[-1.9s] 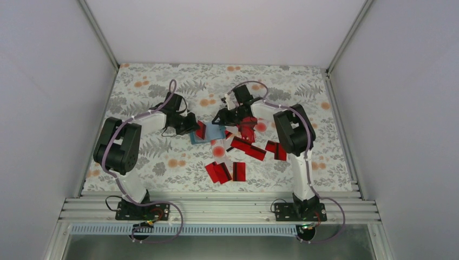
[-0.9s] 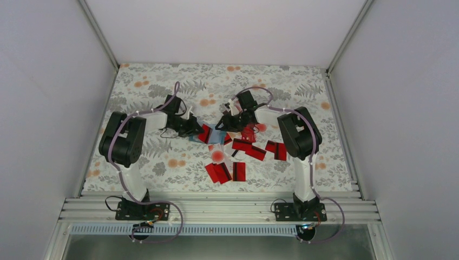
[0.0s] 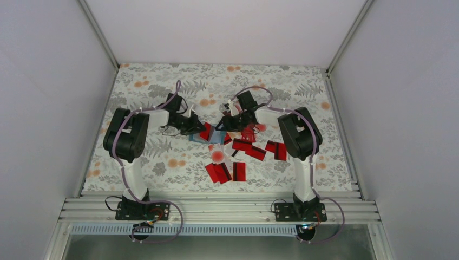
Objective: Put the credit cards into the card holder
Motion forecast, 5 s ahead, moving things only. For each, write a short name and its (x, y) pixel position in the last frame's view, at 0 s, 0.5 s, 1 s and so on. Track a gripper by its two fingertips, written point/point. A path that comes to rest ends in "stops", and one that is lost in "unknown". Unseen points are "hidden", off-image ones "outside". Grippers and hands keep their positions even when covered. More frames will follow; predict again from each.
blue card holder: (207, 133) (207, 133) (207, 134) (207, 135) (208, 135) (208, 135) (209, 136) (211, 135) (216, 134) stops
red card with black stripe: (207, 131) (207, 131) (208, 132) (209, 134) (210, 135) (211, 136) (212, 136) (214, 136) (219, 134) (221, 134) (223, 134)
robot's left gripper: (205, 130)/(206, 130) (206, 130)/(206, 130) (209, 130)/(209, 130) (208, 133)/(213, 131) (206, 134)/(218, 132) (207, 138)/(221, 138) (205, 138)/(222, 141) (210, 135)/(228, 139) (215, 132)/(231, 135) (218, 132)/(232, 134) (220, 133)/(235, 134)
robot's right gripper: (217, 130)/(222, 131) (217, 130)/(222, 131) (217, 130)/(222, 131) (217, 130)/(222, 131) (219, 132)/(224, 133) (219, 132)/(224, 133) (219, 131)/(225, 133) (227, 129)/(234, 130) (232, 133)/(240, 134) (233, 131)/(241, 133) (237, 128)/(245, 130)

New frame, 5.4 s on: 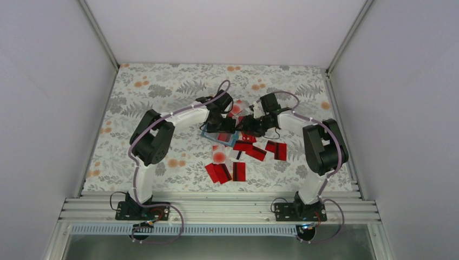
blue card holder: (220, 134) (220, 133) (220, 133) (220, 133) (220, 133) (218, 132) (217, 132) (209, 133) stops
red card with black stripe: (224, 134) (225, 134) (225, 134) (225, 134) (223, 133) (217, 133) (210, 133) (203, 134) stops
robot's left gripper: (219, 131)/(235, 132) (217, 125)/(232, 125) (199, 118)/(214, 119) (198, 125)/(211, 125) (202, 130)/(211, 130) (204, 134)/(211, 134) (200, 141)/(208, 139) (183, 147)/(194, 144) (192, 142)/(206, 142) (205, 150)/(227, 152) (207, 158)/(228, 160)
robot's right gripper: (235, 129)/(244, 132) (233, 126)/(243, 131) (231, 126)/(241, 132) (226, 126)/(236, 131) (224, 127)/(233, 132) (220, 123)/(230, 128) (206, 126)/(216, 130) (197, 126)/(207, 130) (203, 120)/(214, 122) (234, 138)/(247, 140) (240, 137)/(253, 139)

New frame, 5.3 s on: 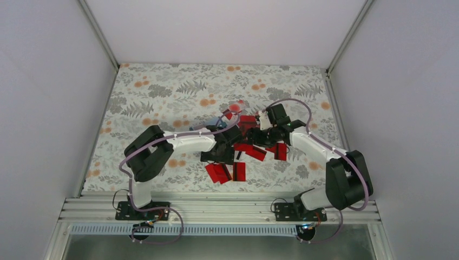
white card with red circles: hidden hidden hidden hidden hidden hidden hidden (234, 127) (231, 117) (229, 110) (228, 108)
robot's left gripper: (208, 159)/(228, 161) (214, 158)/(227, 159) (210, 158)/(222, 160) (214, 150)/(226, 151) (223, 141)/(236, 142) (225, 137)/(238, 139) (223, 134)/(238, 136) (212, 121)/(230, 124) (211, 110)/(217, 111) (217, 109)/(221, 109) (220, 110)/(222, 109)
robot's right gripper: (241, 140)/(254, 142) (243, 142)/(256, 144) (243, 142)/(256, 144) (238, 138)/(248, 142) (230, 130)/(237, 133) (230, 130)/(232, 130) (228, 129)/(228, 129) (229, 121)/(229, 122) (227, 111)/(227, 111) stops

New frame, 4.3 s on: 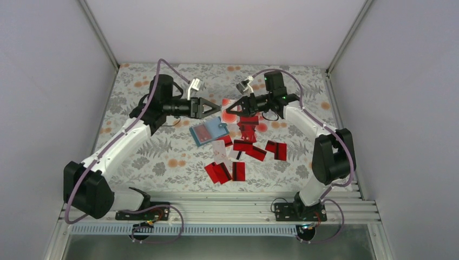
white card with red circles: (229, 111) (228, 108) (228, 107) (225, 109) (220, 111) (216, 113) (204, 129) (202, 135) (204, 134) (206, 132) (206, 129)
robot's left gripper: (216, 108)/(219, 108) (219, 110)/(221, 109) (221, 110)/(223, 109) (222, 111)/(223, 110) (223, 111)/(223, 111) (215, 114)/(215, 114) (201, 131)/(201, 131) (200, 138)/(200, 138) (202, 136)/(202, 136) (204, 134)/(204, 134) (204, 130)/(204, 130)
robot's right gripper: (227, 111)/(227, 111) (227, 108)/(227, 109) (226, 107)/(226, 108) (225, 107)/(225, 107) (224, 108)/(224, 108) (225, 105)/(227, 110) (224, 111)/(233, 116) (218, 114)/(226, 119) (216, 114)/(223, 118) (216, 120)/(222, 123) (216, 122)/(221, 125)

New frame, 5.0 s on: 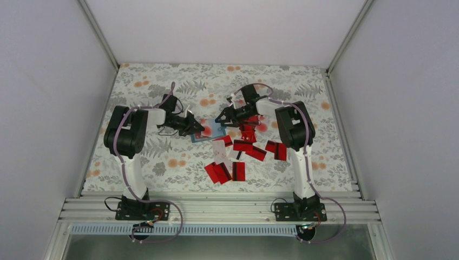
blue card holder: (208, 130) (207, 129) (206, 129) (206, 128) (205, 128) (205, 128) (205, 129) (204, 128) (199, 128) stops
red card with black stripe: (200, 131) (199, 129) (198, 129) (198, 128) (197, 128) (198, 128) (198, 129) (196, 128) (192, 127) stops
robot's left gripper: (204, 130)/(204, 129) (204, 130)/(204, 130) (206, 130)/(206, 129) (209, 129)/(209, 128) (209, 128)/(209, 128) (209, 129)/(209, 129) (209, 131)/(211, 129) (207, 129)/(215, 126) (199, 129)/(214, 124) (197, 123)/(205, 122) (197, 124)/(200, 124)
robot's right gripper: (216, 122)/(221, 125) (215, 125)/(221, 128) (215, 125)/(220, 128) (214, 124)/(220, 128) (214, 124)/(220, 128) (214, 125)/(220, 128) (214, 124)/(220, 127) (214, 121)/(221, 124) (214, 115)/(220, 119) (213, 111)/(218, 116) (210, 115)/(216, 120)

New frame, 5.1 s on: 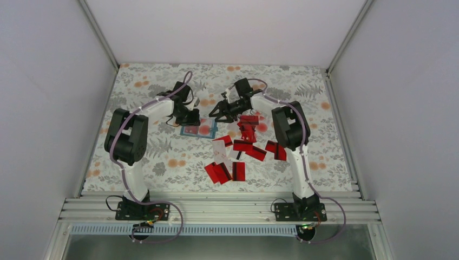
white card with red circles: (204, 128) (204, 128) (204, 128) (204, 127) (202, 126) (202, 127) (202, 127) (195, 127) (190, 126) stops
robot's left gripper: (197, 124)/(200, 124) (196, 129)/(198, 129) (197, 129)/(199, 129) (198, 129)/(199, 129) (198, 128)/(199, 128) (193, 127)/(194, 127) (174, 123)/(177, 123) (169, 132)/(173, 131) (174, 130)/(178, 129) (168, 125)/(174, 124) (199, 112)/(210, 114)
robot's right gripper: (209, 116)/(215, 121) (207, 120)/(213, 125) (207, 120)/(213, 126) (203, 119)/(209, 125) (201, 117)/(207, 122) (202, 119)/(208, 124) (200, 121)/(206, 125) (191, 116)/(197, 120) (189, 122)/(195, 127) (202, 113)/(210, 115) (237, 124)/(247, 127)

